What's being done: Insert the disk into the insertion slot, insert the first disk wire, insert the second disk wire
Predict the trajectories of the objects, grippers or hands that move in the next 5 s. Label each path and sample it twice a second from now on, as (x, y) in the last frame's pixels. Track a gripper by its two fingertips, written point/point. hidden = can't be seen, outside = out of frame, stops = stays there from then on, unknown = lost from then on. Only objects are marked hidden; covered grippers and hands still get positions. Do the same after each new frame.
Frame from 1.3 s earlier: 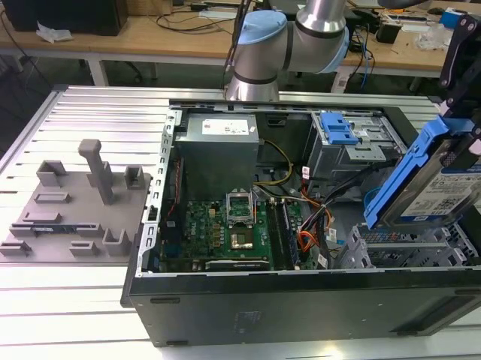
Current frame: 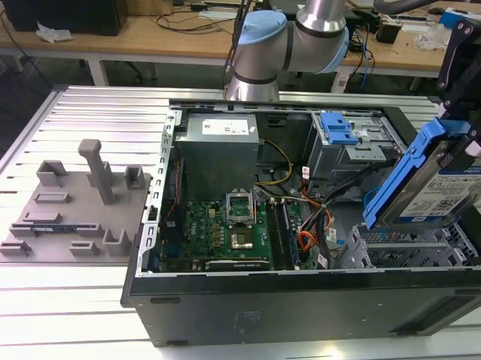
hard disk in blue caddy: (437, 178) (437, 178) (437, 178) (436, 180) (435, 181) (434, 182) (434, 184) (433, 185) (432, 187) stops
gripper: (437, 146)/(451, 166) (436, 146)/(451, 166) (436, 147)/(450, 167) (435, 148)/(449, 168) (434, 150)/(448, 170) (433, 151)/(447, 171) (432, 153)/(446, 173) (431, 154)/(445, 174) (431, 156)/(445, 176) stops

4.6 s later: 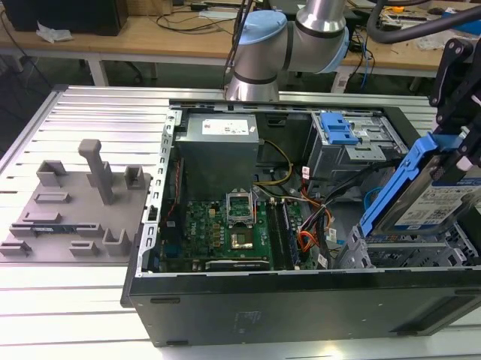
hard disk in blue caddy: (431, 189) (431, 190) (430, 192) (428, 194) (427, 197) (424, 200) (421, 204) (418, 209) (415, 214) (392, 248) (383, 262)
gripper: (430, 158)/(444, 178) (429, 159)/(443, 179) (429, 160)/(442, 181) (427, 162)/(440, 183) (425, 166)/(438, 186) (423, 169)/(435, 189) (419, 174)/(431, 195) (416, 178)/(428, 198) (412, 184)/(423, 204) (408, 182)/(424, 212) (407, 177)/(428, 215)

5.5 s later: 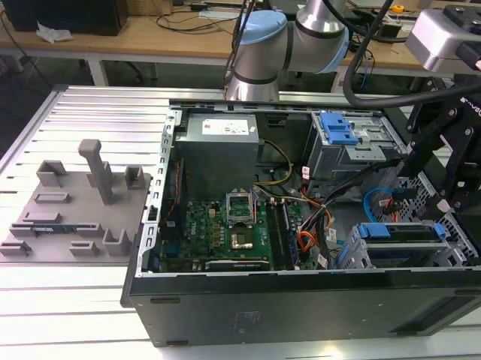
gripper: (407, 177)/(428, 215) (407, 177)/(428, 215) (405, 175)/(426, 212) (403, 172)/(425, 207) (412, 184)/(439, 215) (414, 184)/(439, 215) (410, 181)/(434, 210) (404, 167)/(425, 192) (422, 168)/(446, 193) (429, 172)/(455, 196) (415, 161)/(438, 182)

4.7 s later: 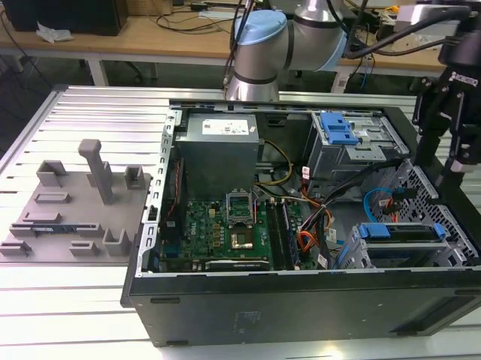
gripper: (422, 165)/(446, 187) (413, 162)/(435, 182) (408, 166)/(429, 187) (406, 174)/(423, 191) (404, 180)/(418, 195) (405, 182)/(419, 197) (407, 183)/(420, 198) (402, 178)/(414, 191) stops

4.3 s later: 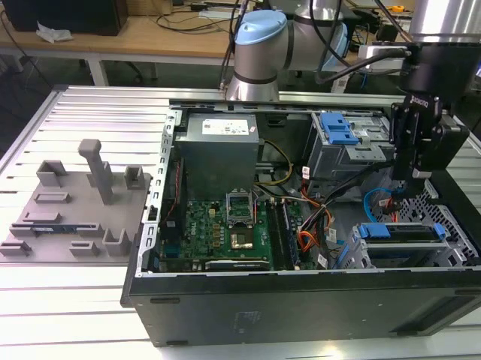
gripper: (400, 180)/(412, 192) (400, 179)/(412, 191) (400, 180)/(411, 193) (398, 180)/(410, 192) (397, 179)/(408, 191) (397, 179)/(409, 191) (397, 179)/(409, 191) (397, 180)/(408, 191) (401, 184)/(404, 188) stops

